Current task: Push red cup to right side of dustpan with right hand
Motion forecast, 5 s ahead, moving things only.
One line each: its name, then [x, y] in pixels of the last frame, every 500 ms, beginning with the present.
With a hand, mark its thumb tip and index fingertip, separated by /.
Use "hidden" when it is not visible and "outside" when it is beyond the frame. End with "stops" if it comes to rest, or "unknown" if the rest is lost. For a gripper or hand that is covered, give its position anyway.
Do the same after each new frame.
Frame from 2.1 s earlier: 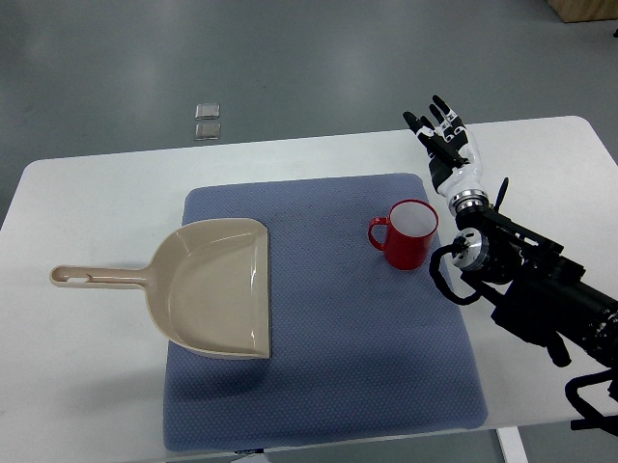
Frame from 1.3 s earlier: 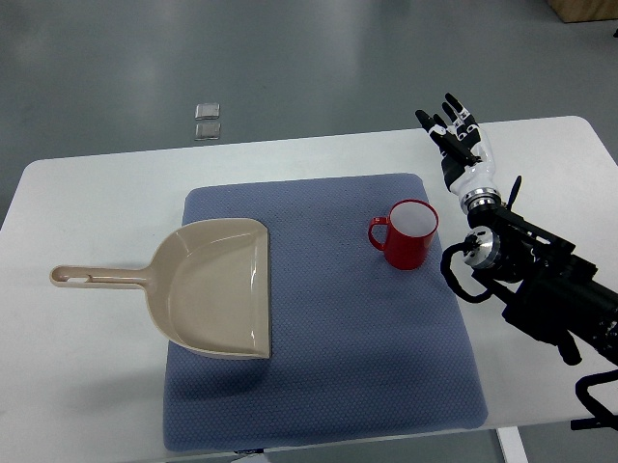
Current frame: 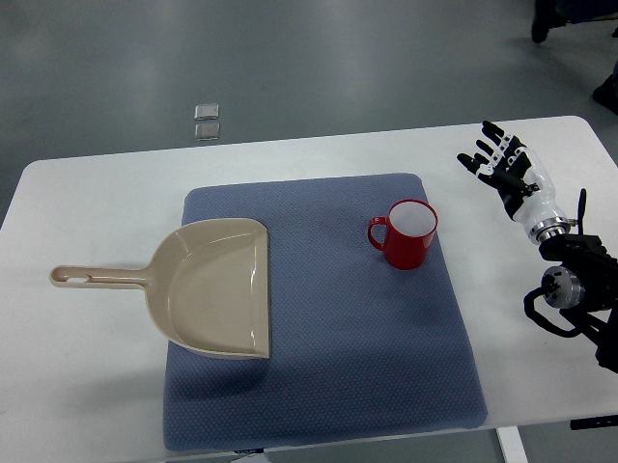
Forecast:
red cup: [407, 234] [407, 234] [407, 234] [407, 234] [407, 234] [407, 234] [407, 234] [406, 234] [405, 234] [389, 240] [378, 244]
right robot hand: [479, 176]/[459, 156] [443, 213]/[449, 167] [431, 218]/[434, 169] [421, 225]/[424, 174] [416, 232]/[421, 181] [410, 231]/[417, 181] [404, 233]/[412, 183] [398, 235]/[408, 186] [391, 237]/[401, 188] [376, 245]/[383, 194] [363, 247]/[372, 196]

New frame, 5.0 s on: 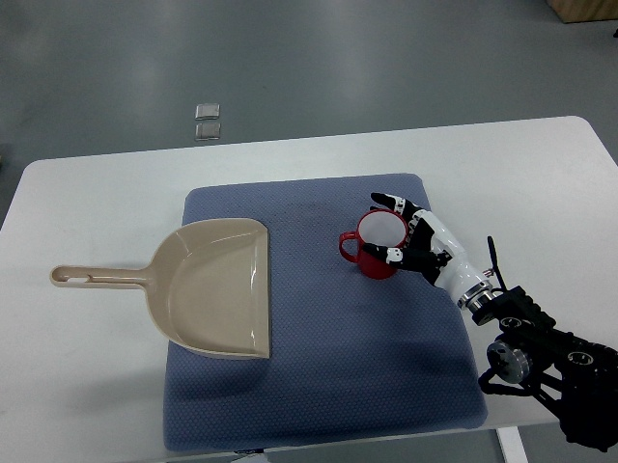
red cup: [378, 244] [365, 249] [353, 252] [339, 257] [321, 268] [309, 276] [296, 283] [287, 289] [289, 286] [291, 283] [294, 281]
right robot hand: [363, 247]/[372, 196] [348, 253]/[356, 201] [336, 256]/[346, 203] [322, 262]/[331, 207] [303, 277]/[309, 221] [292, 288]/[296, 230] [281, 299]/[283, 239] [273, 306]/[273, 245] [276, 297]/[278, 236] [282, 288]/[284, 228] [287, 281]/[289, 221]

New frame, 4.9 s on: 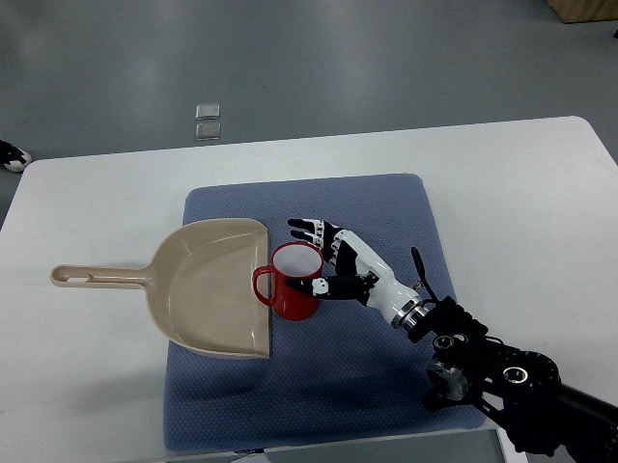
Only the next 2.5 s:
right robot hand: [287, 282]/[289, 222] [289, 278]/[291, 218] [292, 275]/[294, 215] [294, 268]/[297, 208] [302, 258]/[306, 198] [343, 198]/[357, 150]

